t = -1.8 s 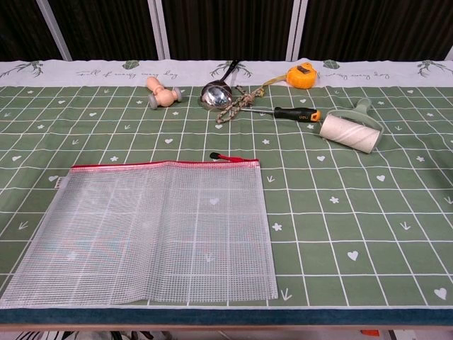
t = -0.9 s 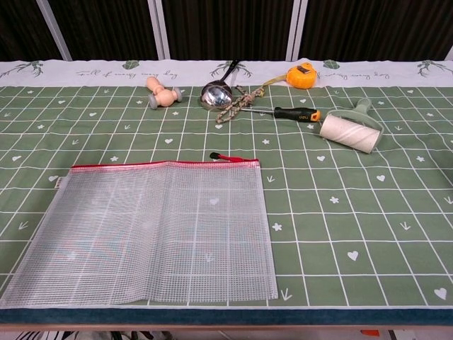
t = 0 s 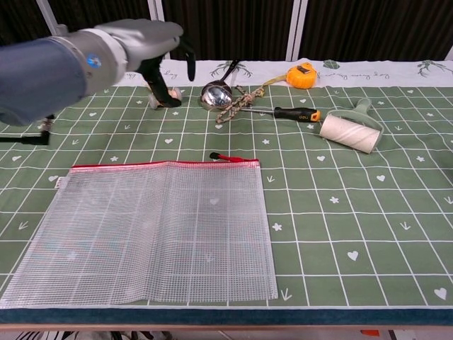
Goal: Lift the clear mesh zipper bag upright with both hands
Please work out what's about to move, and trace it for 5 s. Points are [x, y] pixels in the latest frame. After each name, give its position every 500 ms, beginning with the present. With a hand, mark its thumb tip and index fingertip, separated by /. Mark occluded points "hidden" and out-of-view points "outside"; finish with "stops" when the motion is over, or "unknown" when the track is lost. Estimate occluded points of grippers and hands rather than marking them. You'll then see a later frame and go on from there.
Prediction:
clear mesh bag with red zipper: [149, 234] [149, 234] [149, 234] [149, 234] [149, 234] [149, 234] [149, 234] [150, 228] [191, 195] [202, 178] [207, 168]
left robot hand: [178, 103]/[192, 79] [205, 135]/[214, 117] [219, 154]/[226, 140] [218, 160]/[224, 147] [217, 164]/[222, 154] [217, 166]/[223, 159] [224, 155]/[229, 149] [240, 118]/[244, 110] [265, 69]/[271, 61] [259, 38]/[266, 29] [256, 23]/[263, 14]

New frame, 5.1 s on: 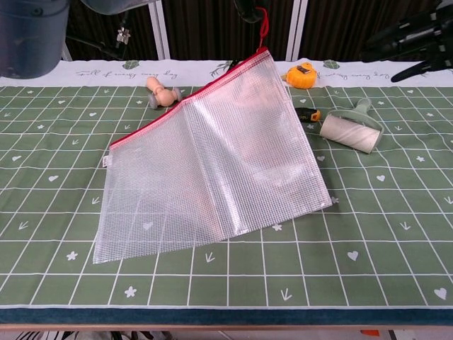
clear mesh bag with red zipper: [208, 166] [215, 159] [215, 159] [216, 159] [216, 158] [217, 157] [217, 158] [218, 157] [220, 151] [227, 141] [237, 129]
left robot hand: [255, 20]/[263, 11] [254, 11]/[262, 4] [256, 10]/[263, 3] [256, 8]/[264, 2] [255, 8]/[263, 2] [256, 8]/[264, 1] [255, 8]/[263, 1] [253, 8]/[261, 1] [245, 10]/[252, 3] [229, 16]/[235, 8] [214, 22]/[219, 13]
right robot hand: [362, 57]/[369, 44] [313, 57]/[323, 49] [289, 50]/[301, 47] [275, 52]/[287, 48] [275, 52]/[285, 48] [270, 50]/[280, 48] [264, 47]/[273, 47] [262, 43]/[269, 44] [263, 35]/[269, 37] [265, 21]/[271, 24] [271, 7]/[277, 10]

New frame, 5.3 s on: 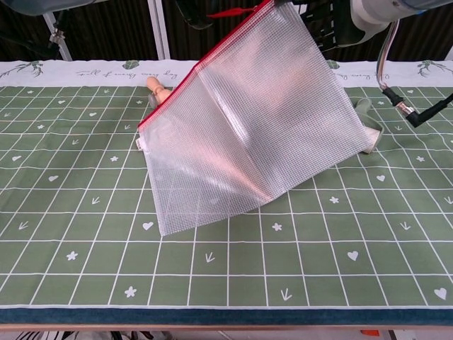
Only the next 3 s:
clear mesh bag with red zipper: [243, 125] [238, 110] [233, 89] [237, 73] [248, 62] [263, 82] [258, 132]
left robot hand: [206, 26]/[211, 16] [186, 25]/[192, 15] [148, 17]/[155, 7] [118, 10]/[125, 1] outside [74, 8]/[88, 0] [69, 13]/[84, 0]
right robot hand: [275, 1]/[281, 5] [288, 0]/[293, 1] [313, 0]/[319, 0] [338, 0]/[344, 0] [356, 0]/[361, 0] [357, 0]/[374, 0] [355, 2]/[374, 0]

